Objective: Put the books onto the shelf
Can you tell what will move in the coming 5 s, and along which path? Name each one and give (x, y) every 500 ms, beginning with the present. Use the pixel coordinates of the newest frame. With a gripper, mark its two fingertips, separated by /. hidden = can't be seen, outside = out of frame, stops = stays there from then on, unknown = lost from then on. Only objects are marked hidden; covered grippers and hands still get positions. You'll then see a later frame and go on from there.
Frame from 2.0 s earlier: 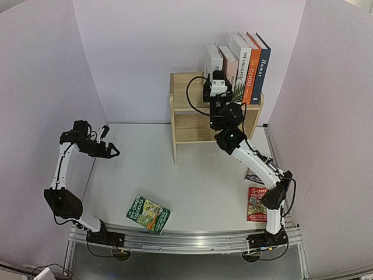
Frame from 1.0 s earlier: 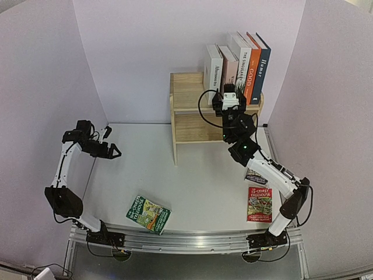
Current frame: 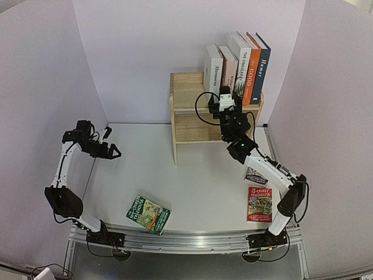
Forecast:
green Treehouse book: (149, 215) (149, 215) (149, 215) (149, 215) (149, 215) (149, 215) (149, 215) (149, 215) (150, 216) (152, 218) (154, 220)
left gripper: (121, 153)/(121, 156) (121, 154)/(121, 156) (121, 155)/(121, 157) (121, 156)/(121, 158) (122, 156)/(121, 158) (125, 163)/(125, 166) (132, 177)/(131, 179) (138, 190)/(137, 192) (141, 199)/(140, 201) (142, 204)/(141, 206) (143, 210)/(142, 211)
right gripper: (212, 94)/(234, 91) (213, 91)/(236, 89) (215, 90)/(237, 89) (213, 94)/(227, 99) (210, 99)/(217, 110) (208, 105)/(212, 118) (206, 114)/(209, 125) (204, 122)/(207, 132) (201, 131)/(203, 139) (195, 139)/(198, 147) (189, 148)/(192, 155)

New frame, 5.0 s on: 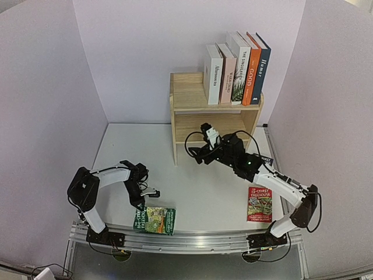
green Treehouse book: (154, 220) (167, 199) (168, 192) (169, 190) (175, 178) (210, 138) (213, 133) (214, 131) stops
left gripper: (143, 210)/(142, 212) (152, 194)/(149, 195) (154, 188)/(151, 189) (154, 186)/(152, 188) (142, 171)/(141, 173) (139, 171)/(138, 173) (139, 171)/(138, 174) stops
right gripper: (188, 148)/(192, 155) (172, 205)/(173, 219) (167, 198)/(169, 207) (167, 197)/(168, 201) (174, 181)/(174, 185) (203, 142)/(203, 146) (205, 135)/(205, 140) (206, 132)/(206, 136) (206, 128)/(206, 132) (206, 128)/(206, 133) (206, 124)/(206, 138)

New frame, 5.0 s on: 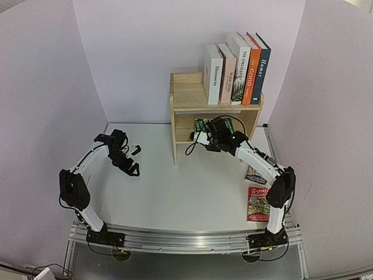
red Treehouse book: (260, 205) (260, 205) (260, 205) (260, 205) (260, 205) (260, 205) (260, 205) (260, 205) (253, 201) (229, 197) (206, 195)
left gripper: (139, 174)/(138, 176) (139, 175)/(138, 177) (139, 176)/(138, 177) (139, 176)/(138, 178) (139, 176)/(138, 178) (139, 176)/(138, 178) (140, 177)/(139, 178) (139, 176)/(138, 177) (139, 176)/(138, 178) (139, 176)/(138, 178) (147, 179)/(145, 181)
right gripper: (206, 124)/(206, 138) (206, 122)/(204, 138) (206, 123)/(202, 142) (204, 121)/(201, 140) (203, 120)/(200, 139) (209, 134)/(202, 152) (256, 170)/(255, 179) (263, 189)/(269, 198) (261, 186)/(264, 198) (240, 189)/(239, 194) (215, 187)/(215, 192)

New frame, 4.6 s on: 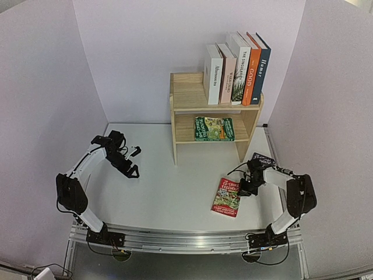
red Treehouse book: (227, 197) (203, 195) (179, 193) (162, 184) (151, 167) (147, 161) (165, 151) (192, 137) (212, 127) stops
left gripper: (139, 176)/(138, 178) (148, 180)/(146, 182) (157, 184)/(154, 186) (155, 179)/(152, 181) (142, 165)/(140, 168) (139, 160)/(137, 163) (136, 158)/(135, 160) (133, 156)/(132, 158) (131, 154)/(130, 156) (131, 155)/(130, 157) (131, 158)/(130, 159)
right gripper: (238, 189)/(237, 194) (212, 187)/(212, 191) (185, 184)/(187, 189) (163, 180)/(165, 186) (144, 173)/(145, 183) (139, 168)/(140, 176) (157, 156)/(158, 162) (184, 140)/(185, 146) (204, 128)/(204, 133) (202, 126)/(202, 131) (206, 128)/(206, 133)

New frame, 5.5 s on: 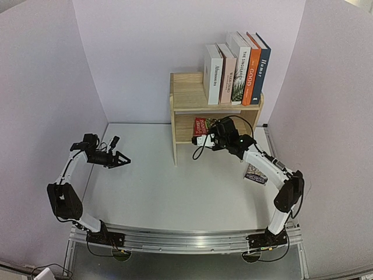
right gripper: (210, 128)/(210, 134) (210, 128)/(210, 134) (211, 128)/(211, 134) (212, 129)/(212, 136) (214, 129)/(213, 137) (213, 127)/(213, 136) (213, 127)/(213, 136) (213, 127)/(212, 136) (212, 127)/(212, 136) (217, 126)/(216, 138) (221, 126)/(220, 139)

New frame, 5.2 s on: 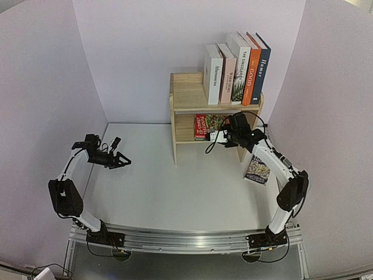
purple Treehouse book: (259, 169) (259, 169) (259, 169) (258, 169) (258, 171) (257, 176) (217, 195) (179, 203) (164, 196) (154, 181) (144, 166)
left gripper: (131, 161)/(131, 163) (131, 161)/(131, 163) (131, 162)/(131, 164) (130, 162)/(130, 164) (130, 162)/(130, 164) (131, 163)/(130, 165) (145, 176)/(144, 178) (153, 188)/(151, 191) (153, 191)/(151, 194) (146, 178)/(143, 180) (135, 165)/(133, 167)
right gripper: (223, 125)/(222, 140) (229, 130)/(226, 143) (250, 148)/(249, 157) (262, 159)/(264, 169) (266, 164)/(269, 174) (266, 169)/(268, 174) (225, 187)/(227, 192) (185, 195)/(187, 198) (170, 188)/(172, 192) (158, 178)/(157, 190) (147, 170)/(142, 189)

